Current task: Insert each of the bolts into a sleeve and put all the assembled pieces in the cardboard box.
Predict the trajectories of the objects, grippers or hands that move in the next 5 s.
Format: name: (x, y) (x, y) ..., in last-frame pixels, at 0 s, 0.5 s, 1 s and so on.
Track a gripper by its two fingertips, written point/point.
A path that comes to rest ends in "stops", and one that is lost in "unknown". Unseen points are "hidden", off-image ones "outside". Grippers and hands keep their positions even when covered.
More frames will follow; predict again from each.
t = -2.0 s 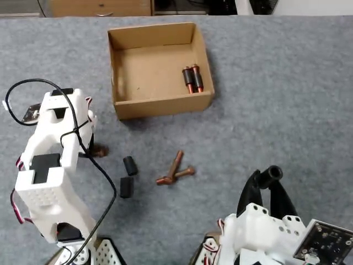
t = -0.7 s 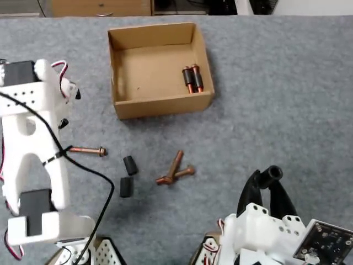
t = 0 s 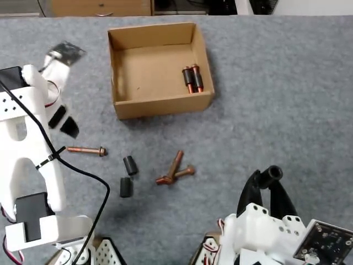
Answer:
copper bolt: (87, 151) (87, 151) (87, 151) (87, 151) (87, 151) (84, 155) (79, 167) (84, 141) (77, 126) (89, 128) (117, 126)
black sleeve: (269, 177) (269, 177) (269, 177) (269, 177) (269, 177) (269, 177) (268, 176) (265, 174) (242, 159) (208, 149) (178, 149)
left gripper: (60, 127)/(75, 137) (65, 143)/(72, 162) (84, 148)/(91, 167) (87, 147)/(93, 163) (87, 148)/(92, 157) (85, 152)/(89, 160) (80, 163)/(84, 171) (82, 138)/(89, 144) (73, 120)/(82, 122) (85, 121)/(96, 122) (112, 116)/(122, 117)
right gripper: (258, 171)/(274, 180) (258, 171)/(274, 180) (258, 171)/(274, 180) (258, 171)/(274, 180) (258, 171)/(274, 180) (257, 171)/(273, 180) (257, 171)/(273, 179) (253, 169)/(269, 177) (231, 159)/(247, 162) (198, 153)/(213, 152) (170, 155)/(184, 151)

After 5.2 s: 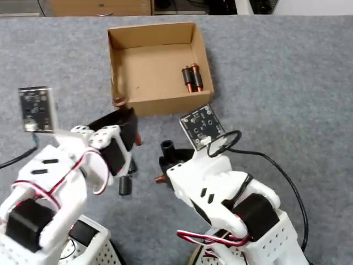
copper bolt: (129, 121) (139, 120) (141, 125) (143, 136) (145, 139) (147, 143) (149, 151) (151, 154) (158, 158) (180, 130) (209, 81)
black sleeve: (169, 151) (166, 158) (159, 167) (156, 165) (155, 164) (154, 164) (154, 164) (154, 163) (160, 166) (181, 135) (212, 80)
left gripper: (124, 109)/(133, 110) (132, 110)/(143, 111) (135, 115)/(145, 116) (137, 125)/(148, 126) (138, 128)/(149, 128) (139, 131)/(151, 132) (141, 138)/(155, 139) (141, 141)/(181, 151) (140, 144)/(185, 159) (127, 150)/(164, 163) (105, 158)/(128, 167)
right gripper: (162, 158)/(176, 152) (158, 165)/(173, 158) (151, 174)/(166, 166) (148, 170)/(162, 163) (147, 169)/(161, 162) (146, 169)/(161, 162) (146, 169)/(161, 162) (146, 169)/(161, 162) (151, 163)/(165, 155) (172, 128)/(187, 123) (202, 76)/(218, 75)

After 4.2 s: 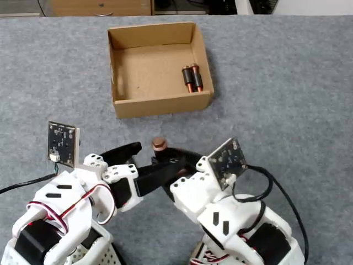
copper bolt: (162, 160) (191, 111) (221, 61) (218, 34) (198, 54) (186, 69) (181, 78) (180, 81) stops
black sleeve: (163, 167) (194, 113) (224, 58) (220, 26) (198, 50) hidden hidden (179, 78) stops
left gripper: (140, 145)/(185, 160) (118, 153)/(149, 164) (97, 161)/(114, 169) (80, 170)/(89, 176) (81, 175)/(90, 182) stops
right gripper: (154, 159)/(168, 151) (184, 107)/(199, 103) (214, 55)/(230, 56) (211, 29)/(228, 30) (190, 53)/(204, 50) (179, 69)/(192, 65) (174, 77)/(187, 74) (174, 72)/(191, 68) (180, 41)/(211, 37) (204, 33)/(250, 25) (226, 80)/(277, 67)

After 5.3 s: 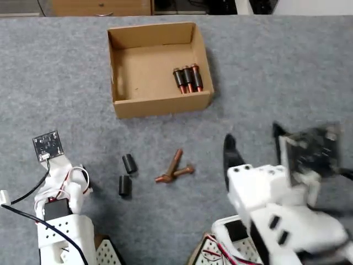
left gripper: (82, 176)/(90, 183) (62, 187)/(70, 191) (51, 194)/(58, 195) stops
right gripper: (229, 135)/(275, 123) (216, 150)/(252, 142) (196, 155)/(225, 148) (163, 150)/(189, 140) (133, 153)/(155, 142) (121, 156)/(141, 145) (121, 162)/(140, 152) (122, 168)/(140, 158) (123, 169)/(140, 160) (123, 166)/(135, 160) (125, 165)/(136, 159)

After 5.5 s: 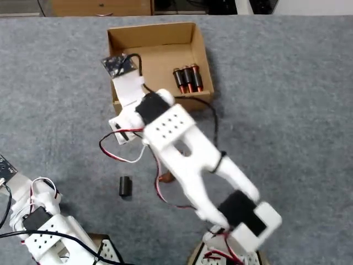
black sleeve: hidden (207, 100) (254, 121) (261, 157) (268, 187) (268, 188) (268, 189) (269, 189) (268, 188) stops
left gripper: (51, 194)/(58, 195) (55, 189)/(63, 191) (65, 173)/(73, 179) (78, 160)/(90, 165) (145, 176)/(153, 188) (159, 174)/(167, 186) (173, 172)/(181, 185) (177, 172)/(185, 185) (178, 171)/(185, 184) (177, 169)/(183, 179) (177, 169)/(182, 177)
right gripper: (132, 132)/(146, 126) (179, 110)/(195, 107) (240, 117)/(262, 120) (248, 152)/(272, 156) (254, 180)/(277, 185) (254, 181)/(278, 186) (255, 181)/(278, 188) (255, 182)/(279, 188) (255, 181)/(278, 188) (254, 179)/(276, 185) (254, 179)/(276, 185)

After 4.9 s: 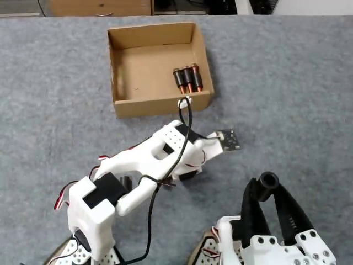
black sleeve: (266, 186) (266, 186) (259, 173) (252, 160) (219, 146) (188, 144) (172, 150) (168, 147) (167, 150) (165, 153) (164, 155)
copper bolt: hidden hidden hidden (125, 100) (94, 100) (100, 124) (145, 122) (150, 118) (149, 123) (149, 128) (148, 132)
left gripper: (178, 170)/(183, 178) (174, 165)/(180, 172) (151, 131)/(160, 136) (128, 98)/(140, 100) (84, 92)/(96, 91) (90, 116)/(100, 115) (136, 113)/(148, 114) (142, 110)/(153, 110) (142, 115)/(152, 114) (141, 119)/(151, 118) (140, 123)/(150, 122)
right gripper: (254, 179)/(276, 185) (254, 179)/(276, 185) (247, 167)/(268, 172) (240, 155)/(260, 159) (209, 144)/(227, 144) (179, 145)/(195, 143) (165, 152)/(179, 147) (161, 150)/(175, 144) (159, 153)/(173, 146) (157, 156)/(172, 149) (155, 158)/(170, 151)

